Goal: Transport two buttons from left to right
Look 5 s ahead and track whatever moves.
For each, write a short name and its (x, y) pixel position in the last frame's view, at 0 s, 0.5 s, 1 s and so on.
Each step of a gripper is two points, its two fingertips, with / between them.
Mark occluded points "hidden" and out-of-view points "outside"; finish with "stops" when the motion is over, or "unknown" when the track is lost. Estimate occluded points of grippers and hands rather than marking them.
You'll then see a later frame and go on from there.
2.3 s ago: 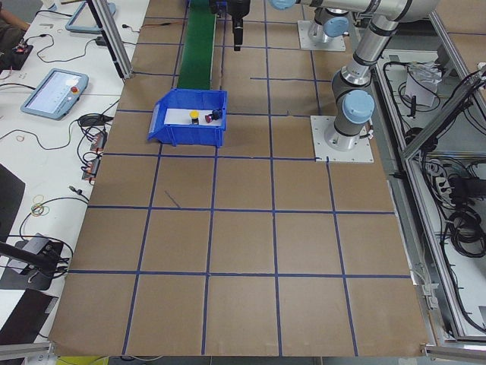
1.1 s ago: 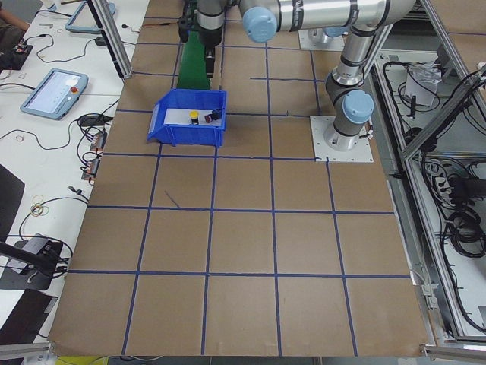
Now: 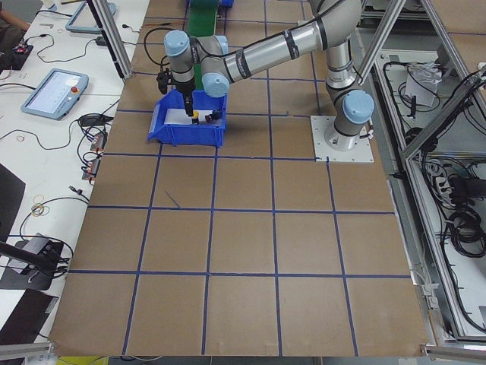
yellow push button: (194, 117) (194, 117) (194, 117) (194, 117) (193, 116) (193, 93) (192, 67) (192, 61) (193, 66) (193, 70) (194, 70)
robot's left gripper: (191, 116)/(190, 100) (194, 119)/(192, 103) (194, 121)/(193, 106) (197, 121)/(196, 110) (195, 115)/(194, 108) (195, 93)/(195, 86) (195, 57)/(194, 49) (194, 63)/(193, 56) (196, 69)/(195, 62) (195, 71)/(194, 64) (195, 72)/(193, 57)

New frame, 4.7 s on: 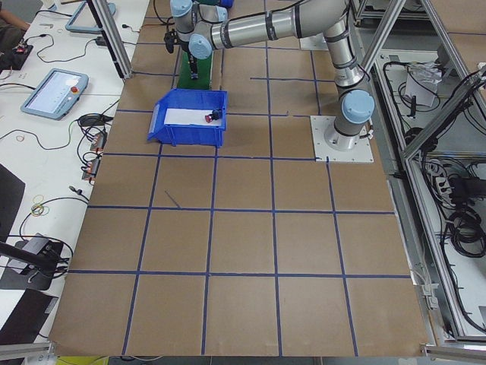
robot's left gripper: (195, 72)/(194, 62) (193, 69)/(191, 53) (182, 75)/(182, 58) (187, 105)/(185, 87) (191, 112)/(186, 94) (197, 111)/(188, 96) (205, 113)/(197, 103) (213, 116)/(204, 107) (214, 118)/(206, 110) (212, 120)/(204, 111) (211, 121)/(205, 112)

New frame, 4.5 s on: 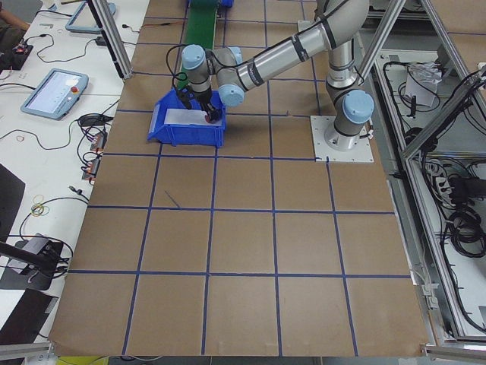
yellow push button: hidden hidden hidden (196, 47) (196, 46) (197, 44) (197, 42) (197, 41) (197, 39) stops

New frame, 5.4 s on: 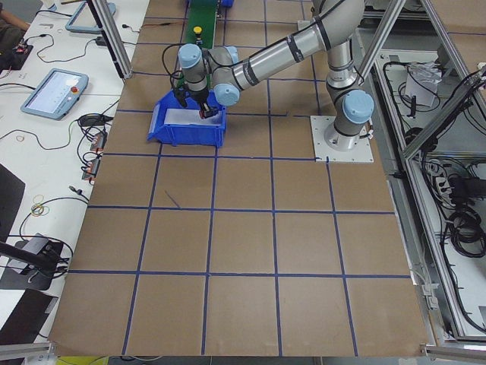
red push button: (208, 113) (205, 98) (203, 83) (200, 69) (195, 75) (191, 79) (188, 78) (189, 78) (189, 78) stops
robot's left gripper: (206, 117)/(203, 112) (205, 101)/(202, 96) (207, 78)/(204, 73) (200, 73)/(197, 68) (190, 82)/(188, 77) (188, 84)/(185, 79) (184, 83)/(182, 77) (188, 80)/(184, 73) (191, 80)/(183, 66) (193, 77)/(189, 64) (206, 72)/(201, 58)
robot's right gripper: outside outside (198, 1)/outside (198, 3)/outside (202, 3)/outside (204, 3)/outside (205, 5)/outside (205, 8)/outside (207, 4)/outside (208, 0)/outside outside

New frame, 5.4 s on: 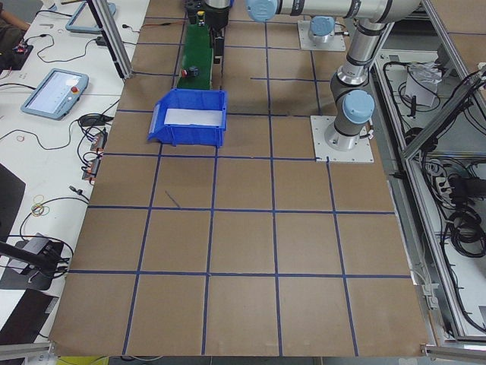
yellow push button: (200, 17) (200, 16) (201, 14) (201, 13) (201, 12) (201, 10) (201, 9) (201, 7) hidden hidden hidden
red push button: (190, 72) (190, 70) (190, 69) (190, 67) (191, 65) (191, 63) (191, 61) (191, 59) (191, 57) stops
robot's left gripper: (216, 64)/(212, 49) (226, 54)/(222, 39) (228, 58)/(224, 44) (228, 60)/(224, 45) (227, 56)/(223, 40) (227, 57)/(224, 41) (229, 61)/(225, 45) stops
robot's right gripper: outside outside (208, 1)/outside (208, 1)/outside (207, 3)/(192, 2) (207, 5)/(192, 4) (206, 8)/(193, 7) (202, 7)/(196, 6) outside outside outside

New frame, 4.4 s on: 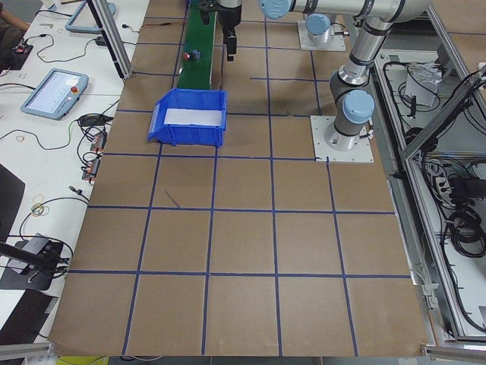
red push button: (191, 56) (192, 54) (192, 52) (192, 50) (193, 48) (193, 47) (193, 45) (193, 43) (194, 42) stops
robot's right gripper: outside outside outside outside outside outside outside outside outside outside (210, 0)/outside

